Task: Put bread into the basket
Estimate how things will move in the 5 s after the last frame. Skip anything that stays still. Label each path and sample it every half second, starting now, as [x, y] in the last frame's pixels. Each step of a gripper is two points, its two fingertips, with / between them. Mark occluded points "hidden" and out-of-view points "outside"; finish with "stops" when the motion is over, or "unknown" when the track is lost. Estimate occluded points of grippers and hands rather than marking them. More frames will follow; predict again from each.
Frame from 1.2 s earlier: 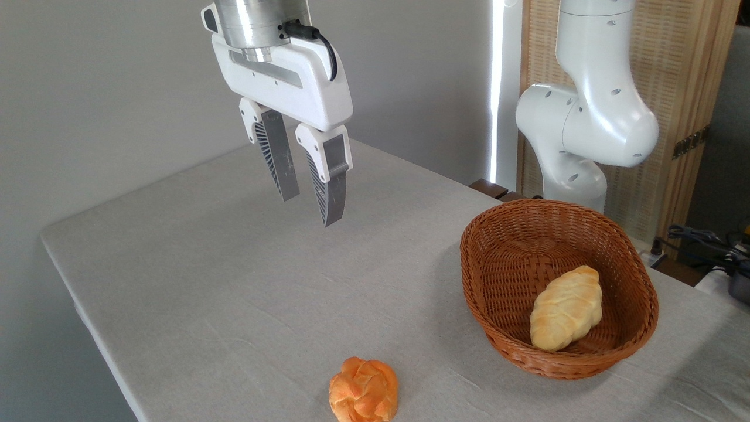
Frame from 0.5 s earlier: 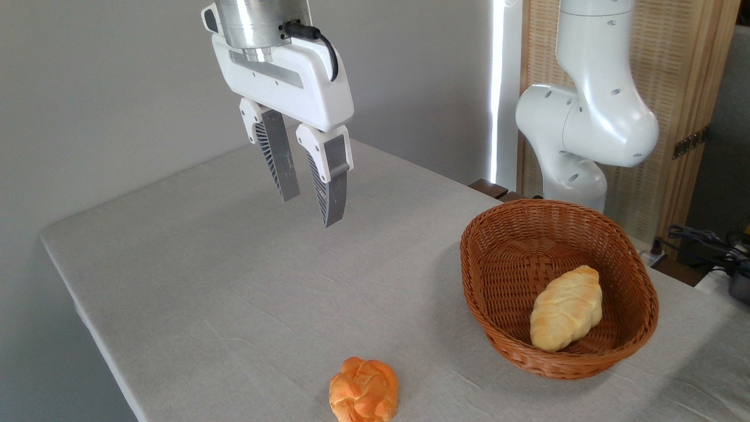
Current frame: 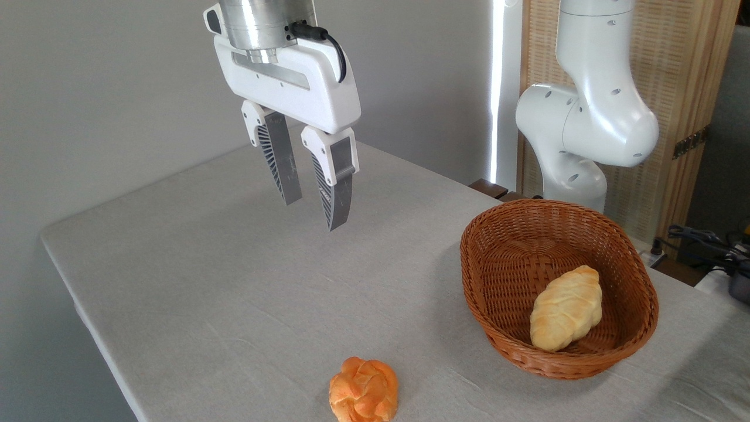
orange knotted bread roll: [363, 392] [363, 392] [362, 392] [360, 392] [373, 367] [413, 302] [453, 237] [490, 210] [522, 240] [526, 252] [530, 265]
robot gripper: [294, 202]/[337, 227] [320, 260]/[370, 288] [336, 328]/[388, 357] [335, 378]/[384, 407] [350, 353]/[396, 380] [395, 286]/[432, 307] [439, 218]/[467, 235] [479, 190]/[502, 204] [513, 221]/[535, 237] [514, 226]/[538, 249] [491, 213]/[526, 245]

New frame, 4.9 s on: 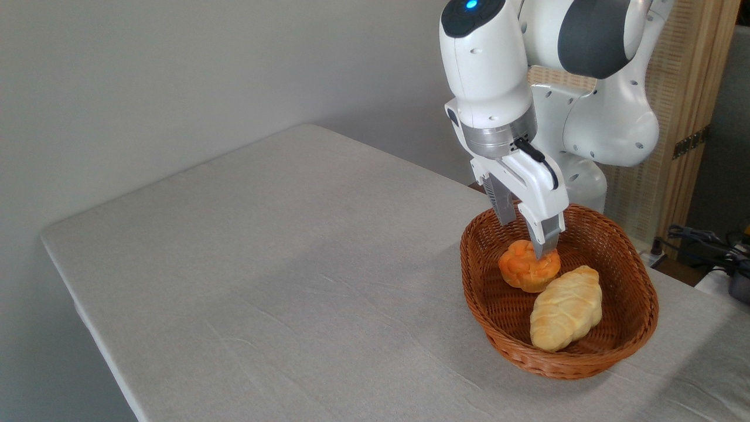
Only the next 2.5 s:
robot gripper: [507, 222]/[545, 254] [423, 179]/[452, 206] [338, 186]/[373, 214] [284, 190]/[324, 218] [277, 191]/[320, 216] [278, 190]/[319, 216]

